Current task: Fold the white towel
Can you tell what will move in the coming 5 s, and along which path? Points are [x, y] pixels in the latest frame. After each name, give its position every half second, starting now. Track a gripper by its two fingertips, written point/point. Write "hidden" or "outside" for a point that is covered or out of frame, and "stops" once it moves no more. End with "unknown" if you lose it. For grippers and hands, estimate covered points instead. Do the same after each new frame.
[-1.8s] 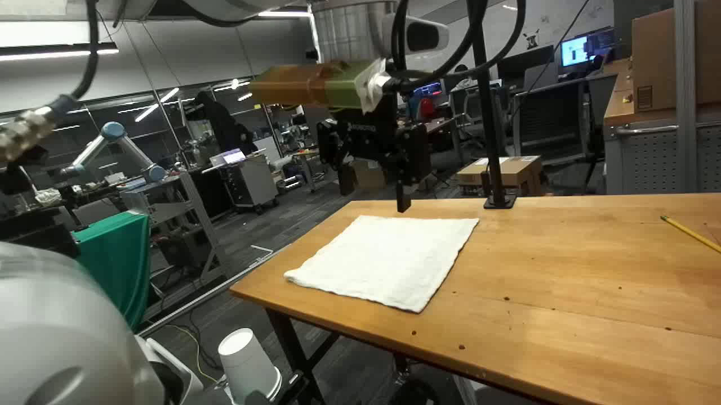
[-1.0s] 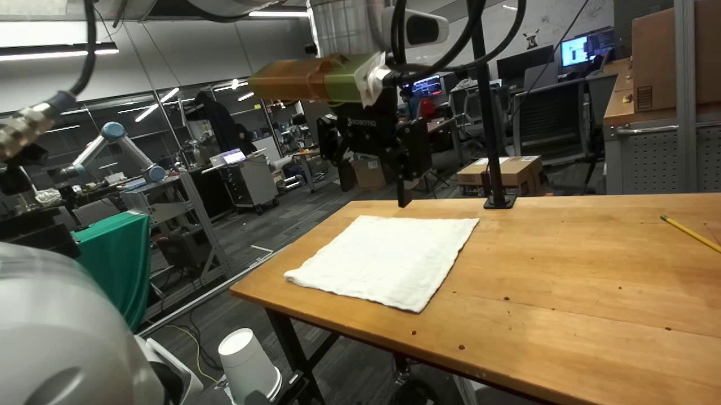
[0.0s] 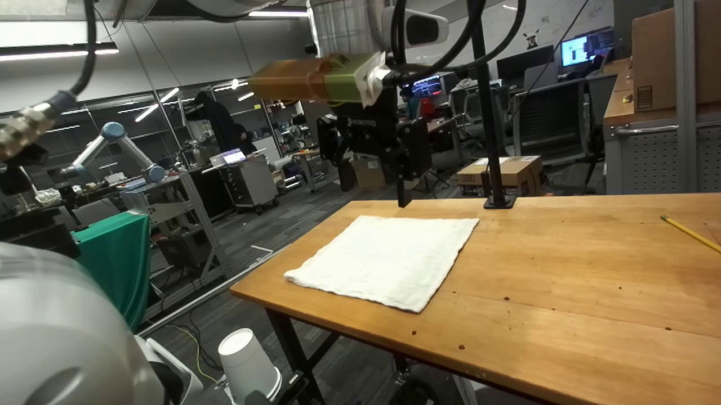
gripper: [406, 204]/[353, 191] [406, 204]/[353, 191] [406, 208]/[353, 196] [427, 204]/[379, 199] [437, 193]/[395, 191] [456, 232]/[414, 226] [461, 250]/[425, 238] [461, 254]/[428, 239] [447, 281]/[418, 262] [438, 309]/[409, 288] [436, 312]/[413, 295]

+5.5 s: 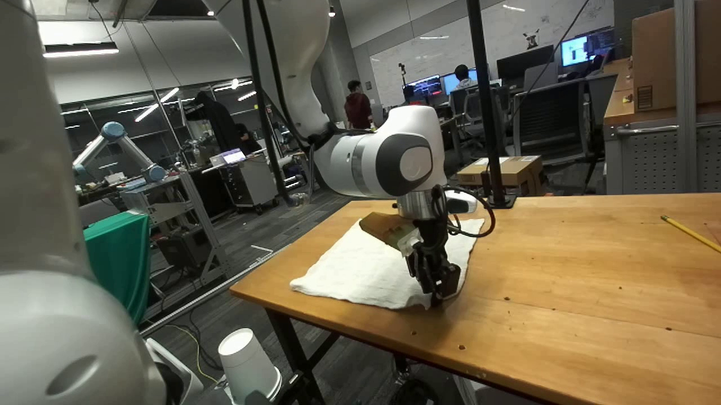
white towel: [391, 262] [392, 259] [386, 256] [379, 251] [375, 247] [373, 245] stops
gripper: [438, 306]/[431, 301] [446, 286]/[444, 285] [421, 251]/[420, 251] [387, 231]/[387, 231] [362, 211]/[362, 212] [352, 209]/[351, 210] [352, 211]/[351, 211] [346, 204]/[340, 205] [351, 191]/[336, 193] [380, 174]/[362, 175] [416, 171]/[394, 172]

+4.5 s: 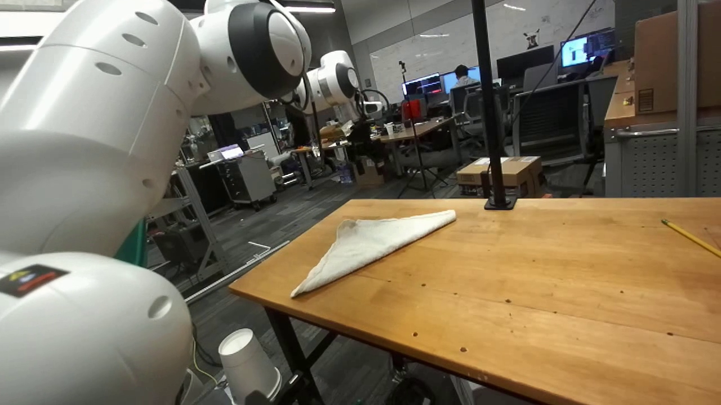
gripper: [382, 174]/[364, 174] [419, 171]/[396, 172] [448, 169]/[423, 170] [450, 167]/[425, 167] [453, 177]/[429, 176] [461, 193]/[437, 191] [462, 204]/[438, 201] [457, 211]/[433, 206] [457, 214]/[434, 209] [458, 217]/[436, 211] [457, 221]/[437, 216]

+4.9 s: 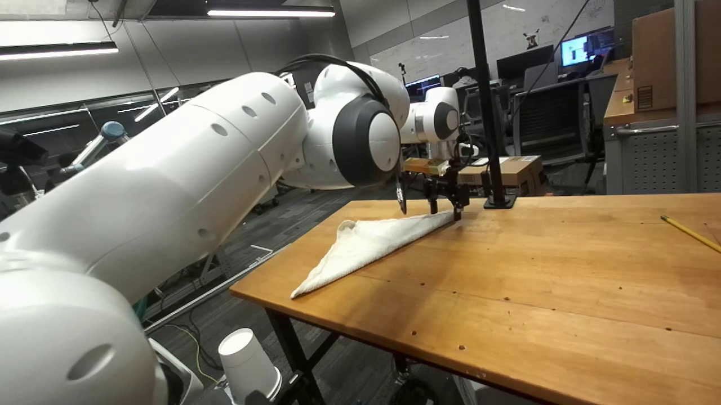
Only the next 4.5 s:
white towel: [368, 245] [368, 245] [368, 244] [378, 239] [383, 236] [385, 235] [381, 237] [365, 247] [348, 266] [336, 283]
gripper: [458, 220]/[436, 215] [451, 223]/[442, 220] [447, 213]/[447, 212] [447, 186]/[447, 186] [438, 177]/[438, 177] [423, 188]/[423, 188] [405, 195]/[405, 195] [366, 210]/[365, 210] [312, 252]/[311, 252] [271, 279]/[266, 277]

